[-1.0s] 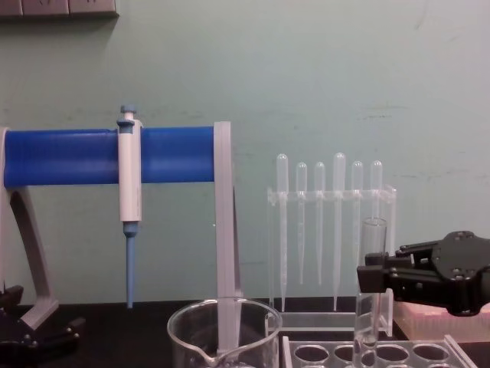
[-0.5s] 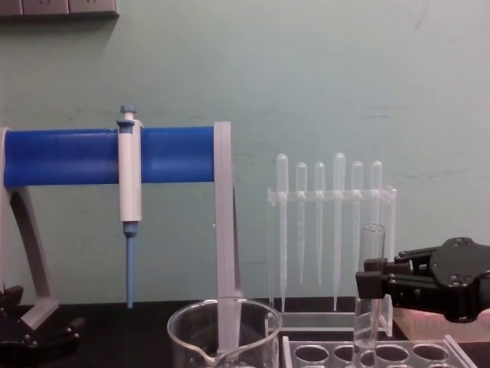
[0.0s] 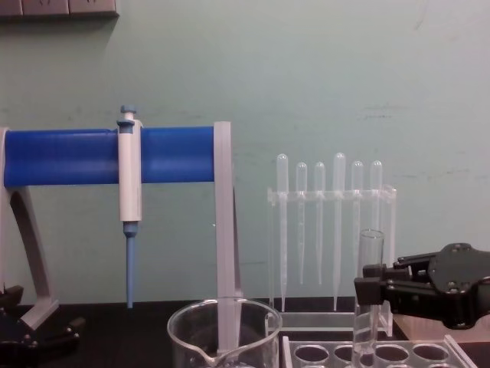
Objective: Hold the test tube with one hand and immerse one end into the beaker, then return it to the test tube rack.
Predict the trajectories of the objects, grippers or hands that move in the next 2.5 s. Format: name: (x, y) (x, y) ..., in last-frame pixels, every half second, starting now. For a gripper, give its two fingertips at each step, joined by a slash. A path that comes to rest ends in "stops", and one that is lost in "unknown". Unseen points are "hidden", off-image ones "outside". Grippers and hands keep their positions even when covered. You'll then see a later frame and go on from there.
robot's right gripper: (363, 292)/(368, 281) (363, 295)/(368, 284) (355, 301)/(369, 275) (366, 193)/(399, 177) (424, 181)/(485, 176) (428, 244)/outside

